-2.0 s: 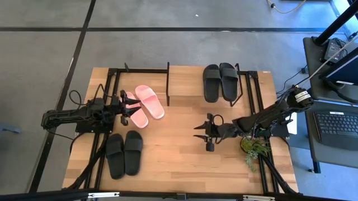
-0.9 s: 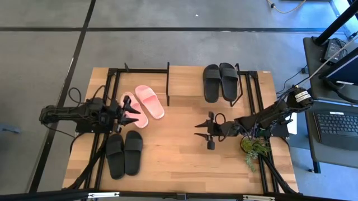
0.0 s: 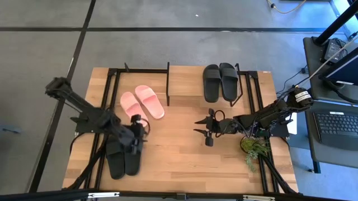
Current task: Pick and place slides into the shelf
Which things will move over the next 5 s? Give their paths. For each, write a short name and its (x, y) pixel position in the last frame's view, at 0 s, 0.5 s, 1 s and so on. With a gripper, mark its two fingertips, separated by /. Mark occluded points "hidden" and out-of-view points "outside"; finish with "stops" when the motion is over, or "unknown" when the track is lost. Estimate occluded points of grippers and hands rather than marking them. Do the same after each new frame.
black slide sandal: (133, 152) (133, 152) (132, 152) (132, 151) (132, 151) (132, 150) (132, 150) (138, 144) (153, 128) (171, 108) (185, 87)
robot's left gripper: (148, 135)/(148, 142) (140, 147)/(140, 153) (130, 142)/(131, 148) (127, 140)/(129, 145) (128, 141)/(130, 146) (131, 140)/(132, 144) (132, 141)/(132, 142) (138, 143)/(138, 143) (153, 127)/(153, 127) (169, 94)/(169, 94) (183, 74)/(183, 74)

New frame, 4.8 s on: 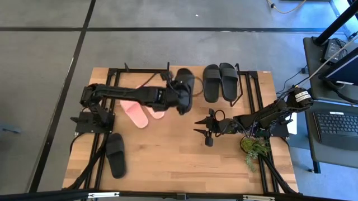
black slide sandal: (184, 90) (187, 83) stops
robot's left gripper: (181, 80)/(181, 80) (183, 72)/(183, 73) (188, 75)/(188, 75) (187, 74)/(187, 75) (187, 73)/(188, 74) (187, 72)/(189, 75) (188, 69)/(191, 75) (187, 68)/(190, 74) (186, 67)/(190, 74) (188, 69)/(191, 77) (189, 72)/(191, 80)

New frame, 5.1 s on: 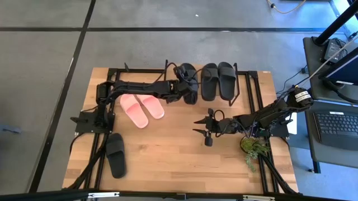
robot's left gripper: (188, 73)/(191, 81) (188, 72)/(191, 80) (189, 73)/(191, 82) (178, 77)/(179, 85) (177, 79)/(179, 87) (179, 81)/(181, 89) (183, 79)/(185, 87) (181, 76)/(183, 84) (182, 74)/(184, 83) (170, 82)/(174, 90) (177, 72)/(180, 80)
robot's right gripper: (193, 129)/(194, 124) (193, 129)/(194, 124) (193, 129)/(194, 124) (194, 130)/(195, 125) (194, 131)/(195, 126) (194, 131)/(195, 126) (194, 131)/(195, 126) (194, 134)/(194, 128) (190, 126)/(190, 120) (188, 118)/(189, 113) (188, 114)/(190, 109)

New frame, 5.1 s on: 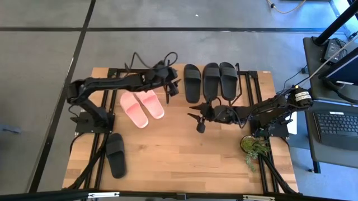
robot's left gripper: (177, 71)/(181, 78) (180, 67)/(184, 75) (181, 66)/(185, 73) (182, 68)/(185, 75) (183, 67)/(187, 74) (184, 67)/(188, 74) (183, 66)/(187, 74) (183, 69)/(186, 77) (182, 71)/(185, 79) (182, 82)/(184, 90) (169, 98)/(171, 106)
robot's right gripper: (188, 113)/(190, 108) (188, 110)/(190, 105) (189, 106)/(192, 101) (189, 109)/(191, 104) (189, 110)/(191, 104) (189, 110)/(191, 105) (190, 110)/(192, 105) (191, 105)/(193, 100) (190, 106)/(193, 101) (198, 122)/(200, 116) (215, 121)/(216, 116)

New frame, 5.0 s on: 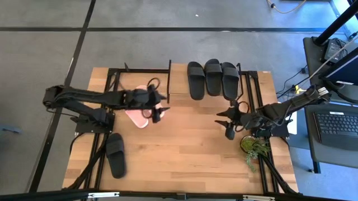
robot's left gripper: (169, 99)/(170, 107) (164, 104)/(166, 112) stops
robot's right gripper: (215, 120)/(216, 115) (209, 115)/(210, 109) (201, 111)/(203, 105) (212, 100)/(214, 94) (214, 97)/(216, 91) (214, 96)/(216, 91) (216, 94)/(216, 94) (215, 95)/(216, 94) (215, 97)/(215, 96) (215, 97)/(216, 96) (215, 100)/(215, 99)

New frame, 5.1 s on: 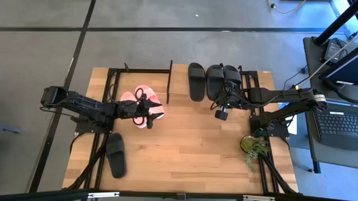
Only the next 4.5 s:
robot's left gripper: (162, 105)/(164, 113) (162, 105)/(164, 113) (162, 106)/(164, 113) (162, 107)/(163, 114) (163, 116)/(164, 125) (153, 131)/(154, 140) (124, 142)/(128, 150) (116, 147)/(119, 154) (114, 143)/(118, 150) (116, 146)/(116, 147)
robot's right gripper: (215, 100)/(216, 98) (214, 101)/(216, 98) (214, 100)/(215, 96) (210, 126)/(211, 122) (204, 130)/(204, 126) (203, 127)/(204, 123) (203, 127)/(204, 122) (202, 125)/(202, 120) stops

